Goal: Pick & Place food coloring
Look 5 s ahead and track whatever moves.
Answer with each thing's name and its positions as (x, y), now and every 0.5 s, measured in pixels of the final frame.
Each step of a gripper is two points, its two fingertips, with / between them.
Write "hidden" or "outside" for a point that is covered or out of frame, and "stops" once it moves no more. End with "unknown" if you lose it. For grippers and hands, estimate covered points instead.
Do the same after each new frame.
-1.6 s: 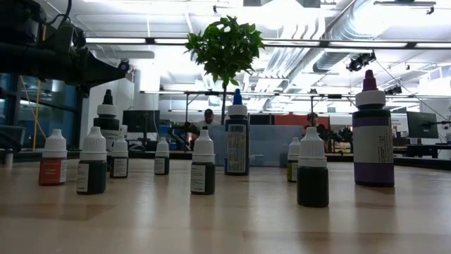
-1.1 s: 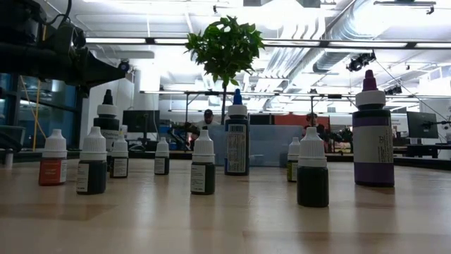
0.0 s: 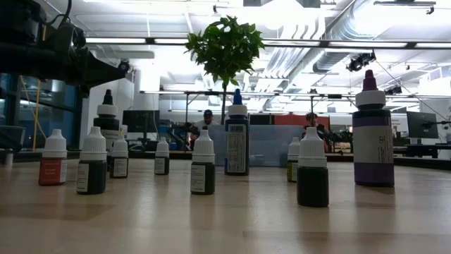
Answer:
small dark dropper bottle: hidden hidden (288, 52) (275, 58) (265, 68) (263, 88) (268, 116) (275, 131) (281, 146) (284, 154) (284, 155)
robot's right gripper: outside (412, 19)/(406, 29) (313, 45)/(311, 51) (271, 57)/(271, 60) (259, 55)/(259, 57) (259, 87)/(260, 88) (269, 123)/(272, 124) (277, 140)/(280, 141) (283, 142)/(286, 142) stops

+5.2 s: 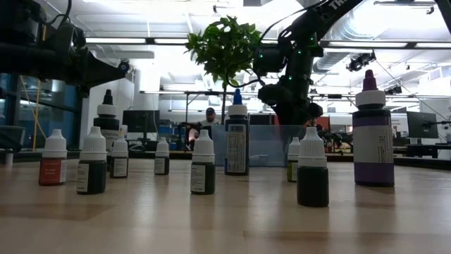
robot's right gripper: (283, 141)/(287, 142) (282, 141)/(287, 142) (281, 140)/(287, 142) (276, 97)/(281, 102) (295, 15)/(294, 25) (303, 30)/(297, 41) (317, 56)/(307, 71) (296, 85)/(287, 94) (289, 93)/(281, 105) (285, 108)/(298, 121) (280, 129)/(303, 138)

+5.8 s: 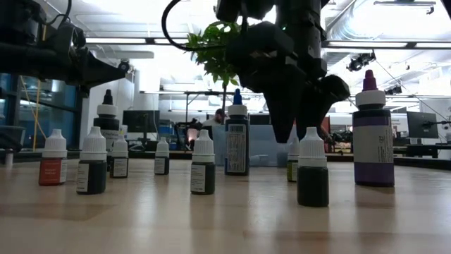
small yellow-green dropper bottle: (295, 160) (295, 160) (296, 160) (298, 149) (300, 131) (302, 113) (301, 91) (289, 88) (286, 103) (290, 131) (290, 146)
robot's right gripper: (282, 144)/(301, 150) (284, 149)/(301, 154) (293, 151)/(301, 153) (294, 151)/(299, 152) (283, 150)/(288, 151) (303, 99)/(307, 102) (315, 76)/(318, 77) (284, 82)/(287, 83) (285, 95)/(287, 96) (285, 127)/(288, 127) (286, 137)/(288, 138)

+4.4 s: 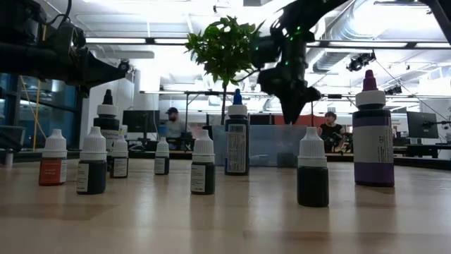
small yellow-green dropper bottle: (290, 127) (290, 145) (290, 150) (290, 153) stops
robot's right gripper: (288, 124)/(290, 124) (286, 136)/(288, 136) (287, 139)/(288, 139) (289, 146)/(289, 146) (290, 148)/(291, 148) (290, 148)/(291, 148) (292, 132)/(294, 134) (307, 77)/(307, 82) (326, 52)/(321, 61) (339, 14)/(326, 32) outside/(293, 11)

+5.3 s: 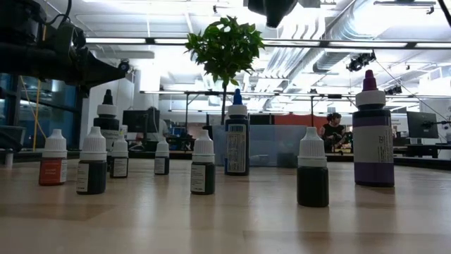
small black bottle with white cap: (312, 168) (312, 168) (312, 168) (312, 168) (312, 168) (312, 168) (313, 167) (314, 132) (315, 74) (306, 28) (282, 20)
robot's right gripper: (279, 2)/(270, 26) (303, 50)/(299, 73) (308, 82)/(321, 106) (303, 118)/(325, 134) (296, 135)/(319, 148) (293, 158)/(317, 169) (295, 160)/(315, 169) (305, 162)/(313, 165) (312, 103)/(318, 111) (309, 12)/(313, 19) (276, 11)/(279, 14)

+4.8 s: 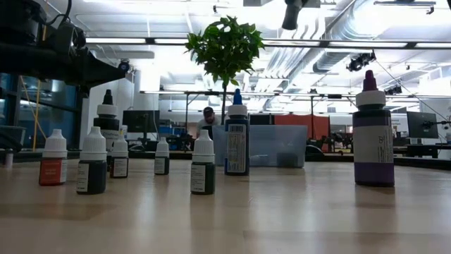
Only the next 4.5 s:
small black bottle with white cap: (292, 11) (267, 34) (272, 73) (275, 110) (277, 138) (279, 150) (280, 154) stops
robot's right gripper: (290, 7)/(293, 12) (266, 31)/(269, 33) (273, 71)/(274, 72) (272, 117)/(273, 117) (274, 134)/(276, 134) (277, 146)/(279, 146) (278, 147)/(281, 147) (277, 148)/(281, 149) (276, 148)/(282, 149) (276, 134)/(281, 135)

